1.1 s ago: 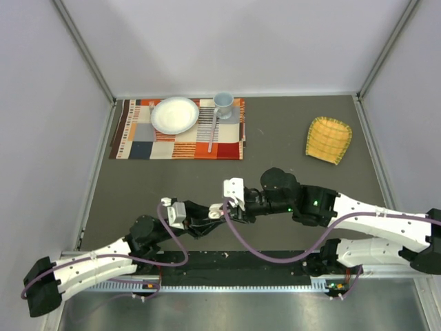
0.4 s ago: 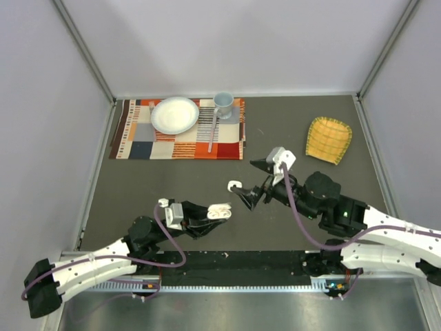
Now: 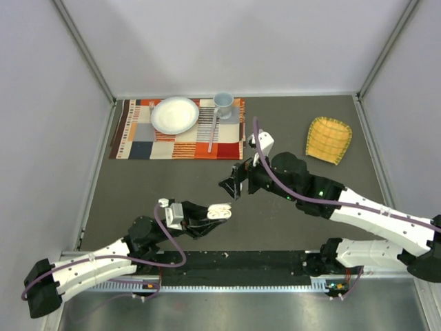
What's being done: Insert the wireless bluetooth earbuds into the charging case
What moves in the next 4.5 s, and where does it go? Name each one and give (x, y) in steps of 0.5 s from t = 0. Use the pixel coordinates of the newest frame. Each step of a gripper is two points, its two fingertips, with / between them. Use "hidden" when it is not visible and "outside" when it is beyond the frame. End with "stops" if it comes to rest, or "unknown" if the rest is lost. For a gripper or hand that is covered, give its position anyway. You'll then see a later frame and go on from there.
white oval charging case: (219, 211) (219, 211) (218, 212) (216, 202) (224, 209) (234, 210) (238, 208) (237, 209) (235, 212) (235, 212)
robot's left gripper: (224, 211)/(226, 218) (224, 211)/(226, 217) (223, 208)/(225, 215) (219, 202)/(222, 205) (227, 215)/(231, 215) (236, 214)/(240, 213) (243, 213)/(246, 211) (240, 216)/(245, 212) (230, 220)/(236, 218) (199, 206)/(211, 203)
robot's right gripper: (220, 182)/(239, 168) (212, 189)/(232, 178) (211, 197)/(232, 184) (250, 169)/(273, 171) (250, 183)/(271, 187) (250, 184)/(271, 189) (255, 183)/(276, 188) (256, 184)/(276, 189) (256, 183)/(277, 188) (278, 172)/(300, 179)

